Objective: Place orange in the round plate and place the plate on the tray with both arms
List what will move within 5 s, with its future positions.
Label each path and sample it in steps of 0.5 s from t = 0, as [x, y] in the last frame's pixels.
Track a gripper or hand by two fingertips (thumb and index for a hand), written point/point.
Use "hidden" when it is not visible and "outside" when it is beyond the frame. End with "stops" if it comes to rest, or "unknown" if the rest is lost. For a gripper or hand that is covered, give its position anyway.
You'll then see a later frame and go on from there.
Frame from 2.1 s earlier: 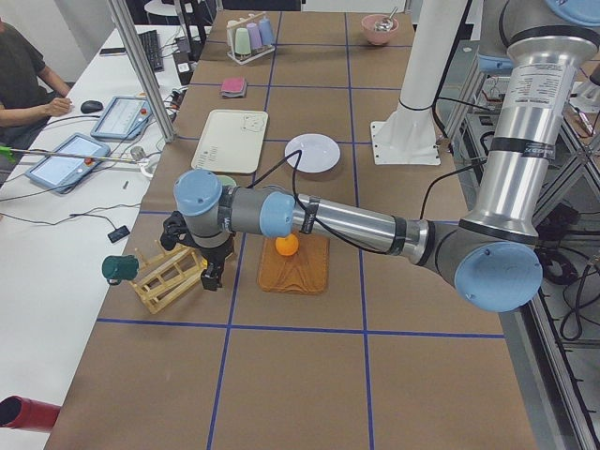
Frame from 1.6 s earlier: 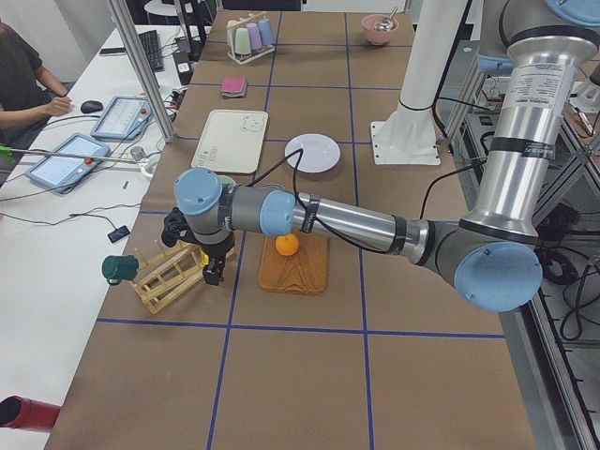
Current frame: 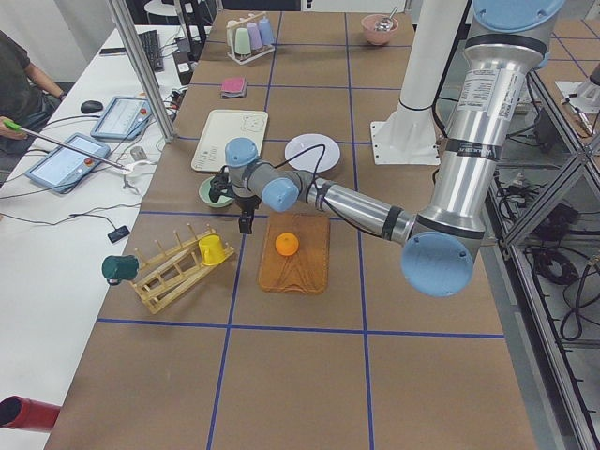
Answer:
orange: [287, 245] [287, 245] [287, 245] [287, 245] [287, 245] [286, 229] [286, 209] [285, 189] [284, 156] [296, 148] [309, 148]
green-handled reacher stick: [75, 150] [65, 142] [50, 121] [24, 69] [32, 39] [38, 38] [43, 44] [48, 51] [53, 55] stops
human hand on the left: [17, 126]/[25, 134] [28, 113]/[37, 121] [36, 101]/[45, 108] [37, 92]/[47, 98] [43, 77]/[52, 83] [58, 77]/[67, 83] [75, 81]/[84, 87] [93, 86]/[101, 91] stops
human hand on the right: [58, 96]/[65, 99] [61, 96]/[68, 99] [56, 91]/[63, 96] [32, 74]/[39, 86] [29, 37]/[25, 45] [43, 41]/[39, 50] [61, 58]/[63, 70] [78, 76]/[87, 90] [84, 80]/[92, 94] stops
robot's left gripper: [249, 233]/[256, 210] [266, 246]/[274, 225] [275, 253]/[283, 231] [280, 250]/[287, 229] [282, 252]/[289, 232] [284, 254]/[290, 236] [286, 245]/[291, 228] [283, 201]/[288, 185] [279, 161]/[283, 146] [294, 152]/[298, 139] [307, 154]/[311, 142]

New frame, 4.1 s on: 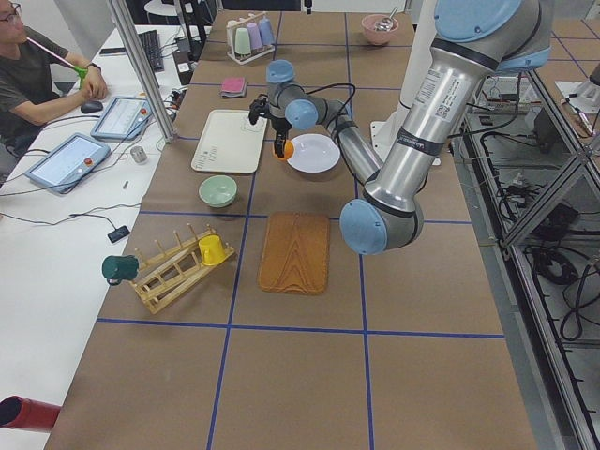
orange: [284, 149] [298, 148] [309, 148] [313, 152] [316, 155] stops
robot's left gripper: [281, 157]/[285, 143] [297, 152]/[301, 139] [309, 155]/[313, 143] [316, 158]/[320, 147] [314, 155]/[319, 140] [309, 151]/[315, 136] [306, 149]/[313, 134] [306, 148]/[313, 132] [307, 147]/[313, 132] [305, 147]/[311, 132] [290, 151]/[298, 134]
robot's right gripper: [309, 12]/[306, 5] [309, 13]/[306, 5] [309, 13]/[307, 6] [309, 14]/[307, 7] [308, 16]/[306, 10] [307, 23]/[304, 21] [307, 38]/[303, 39] [306, 48]/[301, 50] [298, 57]/[292, 60] [284, 67]/[278, 70] [282, 70]/[278, 72]

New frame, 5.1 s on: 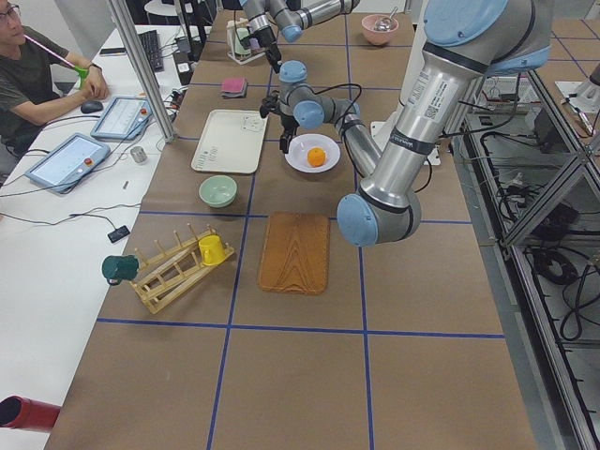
green-handled reacher stick: [54, 56] [54, 56] [54, 55] [52, 53] [53, 57] [57, 67] [61, 77] [65, 82] [69, 86] stops
human hand on the left: [92, 83]/[101, 91] [92, 83]/[101, 91] [92, 83]/[101, 90] [91, 82]/[102, 89] [84, 82]/[95, 89] [72, 83]/[82, 90] [61, 84]/[69, 92] [62, 89]/[70, 96] [67, 95]/[75, 102] stops
human hand on the right: [85, 81]/[93, 95] [85, 81]/[93, 95] [86, 80]/[93, 93] [87, 76]/[94, 89] [86, 73]/[93, 82] [82, 71]/[91, 73] [78, 68]/[89, 64] [71, 72]/[81, 68] [63, 77]/[72, 75] [63, 81]/[71, 82] [64, 86]/[72, 90]
robot's left gripper: [286, 153]/[293, 137] [265, 171]/[276, 153] [263, 177]/[275, 160] [262, 182]/[274, 164] [256, 192]/[267, 172] stops
robot's right gripper: [283, 70]/[279, 73] [286, 73]/[281, 76] [300, 85]/[296, 87] [305, 87]/[300, 90] [301, 90]/[295, 92] [301, 100]/[295, 101] [301, 105]/[297, 104] [309, 121]/[308, 119] [314, 125]/[316, 125] [324, 129]/[326, 132] [329, 133]/[332, 138]

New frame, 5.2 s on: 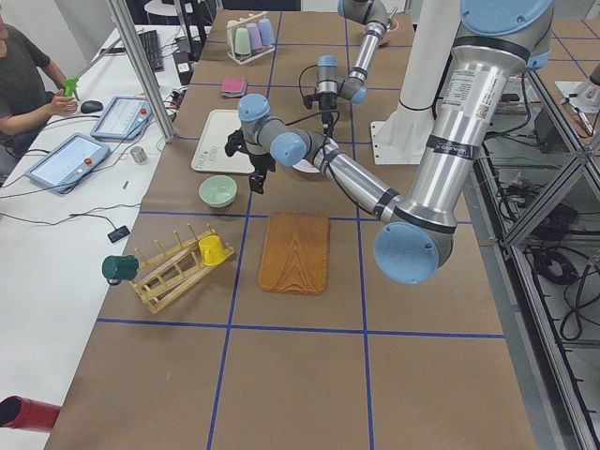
orange: hidden hidden [316, 157] [315, 158] [314, 159] hidden hidden hidden hidden hidden [238, 137]
round white plate: [312, 153] [312, 153] [312, 153] [312, 155] [306, 151] [290, 138] [270, 128] [249, 124] [245, 127] [242, 130] [239, 133]
robot's right gripper: [327, 134]/[330, 138] [320, 136]/[324, 140] [317, 140]/[321, 143] [320, 144]/[320, 144] [318, 142]/[319, 142] [300, 131]/[301, 132] [273, 118]/[274, 119] [260, 119]/[261, 119] [254, 123]/[256, 124] stops

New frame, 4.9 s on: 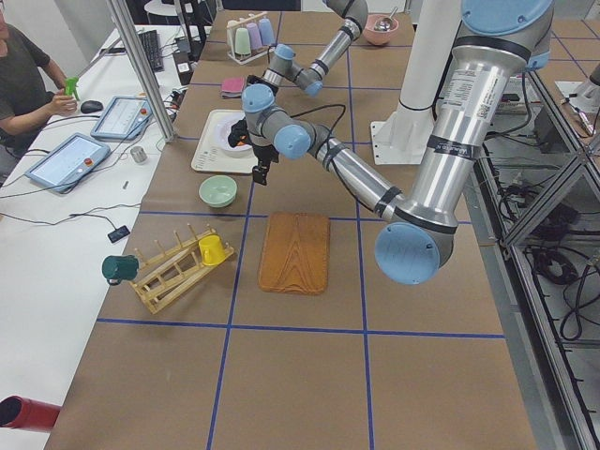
robot's left gripper: [264, 184]/[275, 164] [264, 183]/[276, 162] [264, 182]/[275, 161] [259, 186]/[270, 165] [253, 201]/[265, 179] [253, 210]/[265, 188] [252, 211]/[265, 188] [253, 211]/[265, 188] [252, 210]/[264, 187] [247, 215]/[260, 192] [235, 255]/[249, 230]
robot's right gripper: [251, 123]/[256, 125] [253, 107]/[264, 112] [267, 78]/[277, 83] [287, 57]/[294, 59] [304, 47]/[309, 46] [317, 44]/[319, 40] [312, 34]/[312, 28] [296, 16]/[297, 8] [289, 16]/[288, 7] [290, 17]/[289, 8] [295, 15]/[294, 6]

